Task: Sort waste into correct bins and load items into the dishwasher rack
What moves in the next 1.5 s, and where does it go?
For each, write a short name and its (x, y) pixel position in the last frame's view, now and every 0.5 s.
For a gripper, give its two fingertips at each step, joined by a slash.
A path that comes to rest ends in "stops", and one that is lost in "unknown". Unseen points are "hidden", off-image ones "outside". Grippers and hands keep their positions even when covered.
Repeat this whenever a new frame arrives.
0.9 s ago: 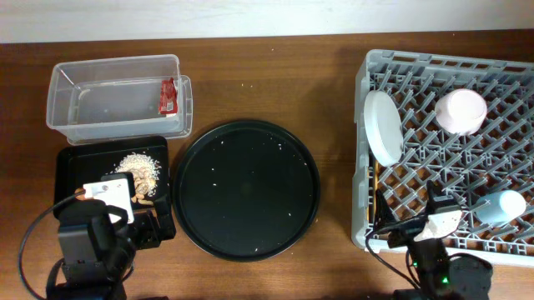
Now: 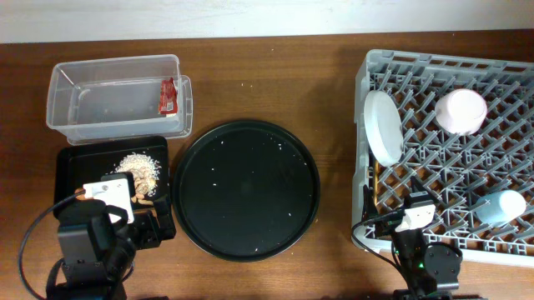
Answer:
robot's left gripper: (119, 207)/(168, 199) (139, 202)/(185, 202) (147, 188)/(193, 193) (147, 188)/(193, 193)

